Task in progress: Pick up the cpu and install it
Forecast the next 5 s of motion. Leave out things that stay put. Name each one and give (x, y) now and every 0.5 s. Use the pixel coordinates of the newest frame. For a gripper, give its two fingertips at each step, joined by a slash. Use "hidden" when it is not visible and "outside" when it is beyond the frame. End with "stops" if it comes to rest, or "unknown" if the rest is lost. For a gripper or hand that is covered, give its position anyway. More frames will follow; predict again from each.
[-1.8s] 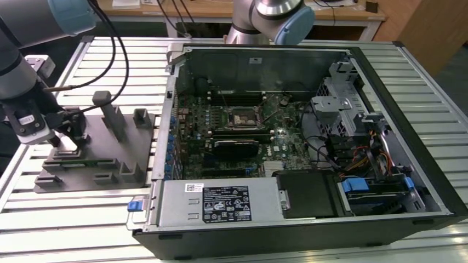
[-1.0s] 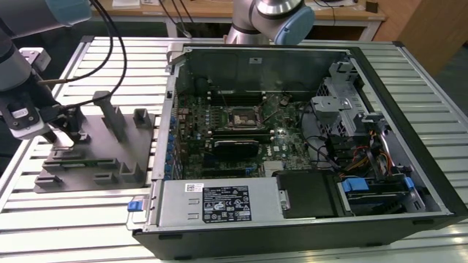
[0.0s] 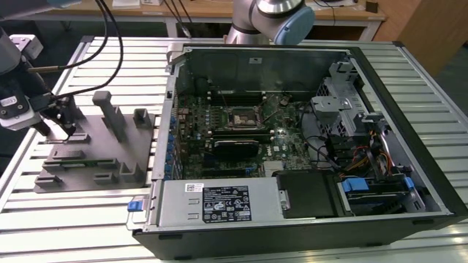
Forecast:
silver square CPU: (56, 132) (53, 129) (50, 126) (49, 125) (48, 124) (47, 122) (45, 121) (44, 119) (42, 118) stops
gripper: (74, 136)/(53, 136) (71, 132)/(50, 132) (68, 128)/(47, 129) (68, 128)/(46, 129) (67, 127)/(45, 127) (65, 125)/(43, 125) (64, 123)/(42, 123) (62, 121)/(40, 122) stops

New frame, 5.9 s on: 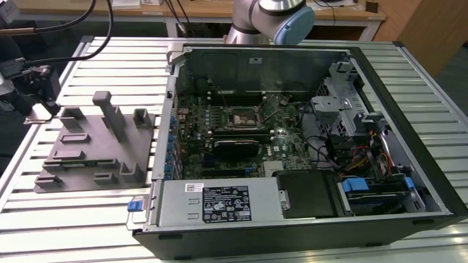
silver square CPU: (39, 113) (38, 112) (37, 111) (36, 111) (35, 110) (35, 109) (34, 108) (33, 107) (32, 106) stops
gripper: (59, 117)/(36, 117) (58, 116)/(35, 116) (58, 115)/(34, 115) (57, 114)/(34, 115) (56, 113)/(33, 114) (56, 113)/(32, 113) (55, 112)/(31, 112) (54, 111)/(31, 111) (54, 110)/(30, 110) stops

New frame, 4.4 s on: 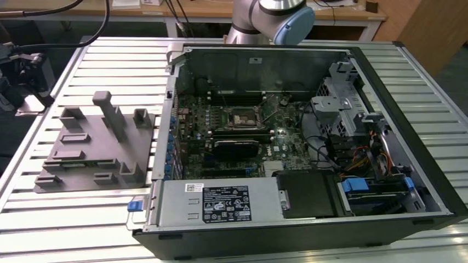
silver square CPU: (31, 105) (30, 104) (29, 103) (28, 101) (27, 100) (25, 99) (24, 97) (23, 96) (21, 94) (19, 92) (17, 90)
gripper: (53, 109)/(29, 110) (52, 108)/(28, 108) (51, 107)/(27, 107) (50, 106)/(26, 106) (49, 105)/(25, 105) (48, 103)/(24, 104) (47, 102)/(22, 102) (46, 101)/(21, 101) (45, 99)/(20, 99) (43, 97)/(18, 97) (42, 95)/(16, 95)

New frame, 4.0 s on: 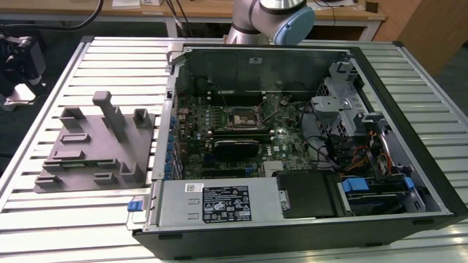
silver square CPU: (21, 94) (19, 92) (17, 90) (15, 87) (13, 85) (9, 81) (6, 77) (4, 73) (1, 69) (0, 67) (0, 65)
gripper: (45, 99)/(20, 99) (43, 97)/(18, 97) (42, 95)/(16, 95) (40, 93)/(14, 93) (38, 91)/(12, 91) (35, 87)/(8, 87) (30, 81)/(3, 81) (28, 78)/(0, 78) (26, 75)/outside (25, 74)/outside (23, 72)/outside

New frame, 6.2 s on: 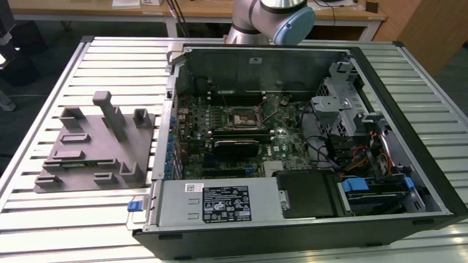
silver square CPU: (0, 59) hidden hidden hidden hidden hidden hidden hidden (8, 39) (17, 39) (26, 39)
gripper: (18, 66)/outside (16, 63)/outside (14, 59)/outside (11, 56)/outside (8, 52)/outside (6, 49)/outside (9, 48)/outside (23, 48)/outside (36, 48)/(5, 48) (45, 48)/(14, 48) (53, 48)/(23, 48)

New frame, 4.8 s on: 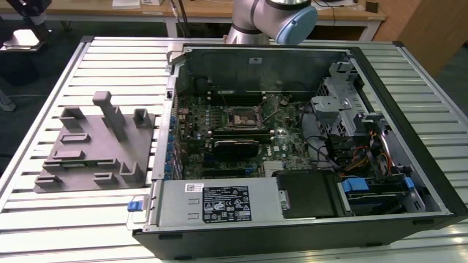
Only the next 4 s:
silver square CPU: (23, 39) (31, 39) (39, 39) (46, 39) (53, 39) (60, 39) (65, 39) (71, 39) (76, 39)
gripper: (50, 48)/(20, 48) (58, 48)/(27, 48) (65, 48)/(34, 48) (71, 48)/(41, 48) (78, 48)/(48, 48) (84, 48)/(54, 48) (89, 48)/(59, 48) (94, 48)/(64, 48) (98, 48)/(69, 48)

